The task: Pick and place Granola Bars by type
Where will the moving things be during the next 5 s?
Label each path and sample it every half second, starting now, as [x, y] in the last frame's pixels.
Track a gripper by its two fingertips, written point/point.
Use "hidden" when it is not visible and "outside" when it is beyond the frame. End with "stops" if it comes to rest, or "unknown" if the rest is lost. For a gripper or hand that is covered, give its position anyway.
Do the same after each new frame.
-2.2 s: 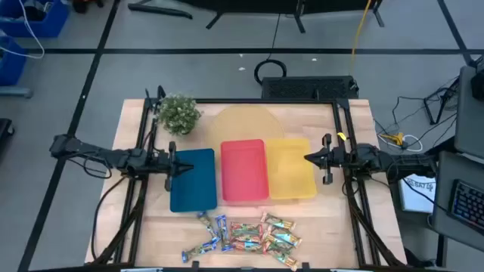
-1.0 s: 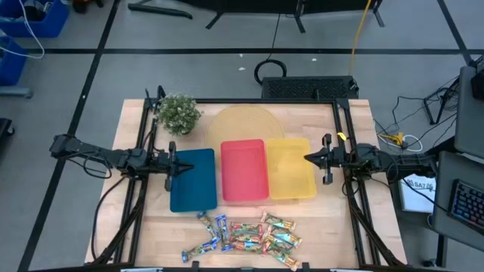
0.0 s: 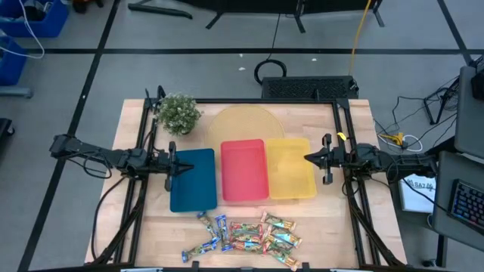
robot's left gripper: [195, 166]/[195, 167] [195, 166]/[195, 167] [195, 165]/[195, 167] [193, 173]/[193, 174] [190, 198]/[190, 200] [189, 245]/[189, 247] [189, 243]/[190, 247] [201, 243]/[204, 260] [199, 243]/[203, 258] [192, 241]/[197, 258] [193, 243]/[195, 252]

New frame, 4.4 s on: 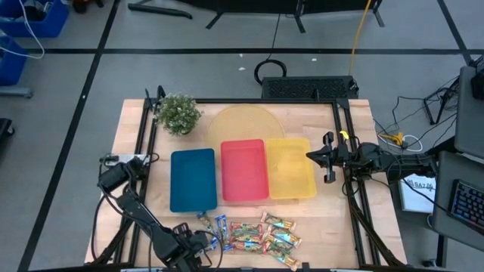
blue granola bar: [200, 250] [200, 251] [199, 247] [194, 222] [196, 183] [194, 178] stops
robot's left gripper: [192, 241]/[197, 257] [193, 241]/[196, 253] [197, 247]/[197, 250] [191, 228]/[191, 231] [188, 173]/[188, 176] [186, 175]/[186, 177] [186, 176]/[186, 182] [198, 182]/[200, 194] [216, 223]/[214, 230] [222, 230]/[217, 241] [215, 224]/[207, 236]

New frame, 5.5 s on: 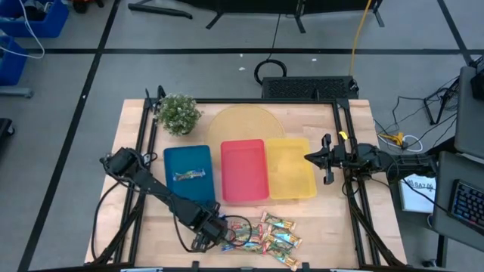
blue granola bar: [189, 175] [191, 188] [193, 197] stops
blue granola bar: hidden hidden hidden hidden [216, 243] [214, 249] [212, 255] [212, 255] [214, 254] [209, 247] [200, 224]
robot's left gripper: [213, 223]/[208, 237] [213, 226]/[208, 240] [213, 233]/[210, 242] [216, 249]/[215, 252] [214, 243]/[214, 244] [212, 236]/[212, 237] [214, 256]/[210, 264] [218, 245]/[209, 258] [215, 242]/[209, 251] [210, 249]/[208, 252] [199, 204]/[199, 207]

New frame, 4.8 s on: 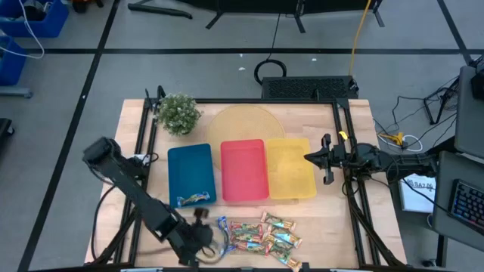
blue granola bar: [203, 243] [197, 195] [193, 179] [192, 181] stops
robot's left gripper: [212, 239]/[211, 242] [188, 177]/[189, 179] [185, 177]/[186, 179] [187, 178]/[187, 181] [183, 176]/[186, 185] [192, 187]/[193, 191] [202, 222]/[202, 223] [209, 215]/[209, 216] [206, 201]/[206, 201] [203, 192]/[203, 192] [203, 193]/[203, 193]

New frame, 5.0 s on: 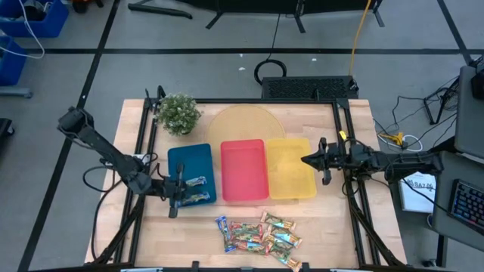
blue granola bar: [225, 234] [225, 234] [225, 234] [225, 234] [225, 233] [225, 232] hidden [226, 248] [216, 231] [192, 178] [193, 178]
robot's left gripper: [203, 193]/[203, 193] [225, 213]/[225, 214] [238, 249]/[237, 250] [237, 253]/[231, 261] [238, 241]/[227, 251] [229, 234]/[219, 242] [225, 238]/[221, 243] [228, 250]/[226, 253] [223, 233]/[222, 235] [199, 177]/[199, 180] [195, 173]/[195, 174]

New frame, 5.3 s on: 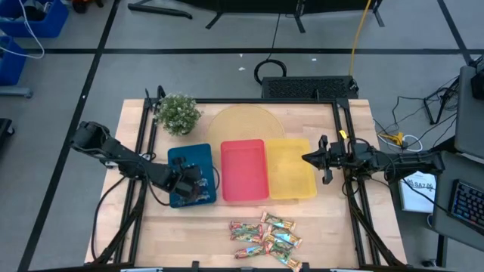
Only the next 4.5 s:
robot's left gripper: [194, 174]/[194, 176] [199, 174]/[200, 182] [214, 197]/[214, 198] [214, 203]/[214, 203] [223, 204]/[223, 205] [211, 184]/[211, 184] [191, 165]/[191, 165] [186, 168]/[186, 168] [186, 160]/[186, 160] [187, 162]/[187, 162]
robot's right gripper: [302, 157]/[302, 157] [302, 158]/[302, 158] [302, 158]/[302, 158] [302, 157]/[302, 157] [302, 158]/[302, 158] [303, 158]/[303, 158] [303, 157]/[303, 157] [303, 157]/[303, 157] [304, 148]/[304, 148] [307, 145]/[307, 145]

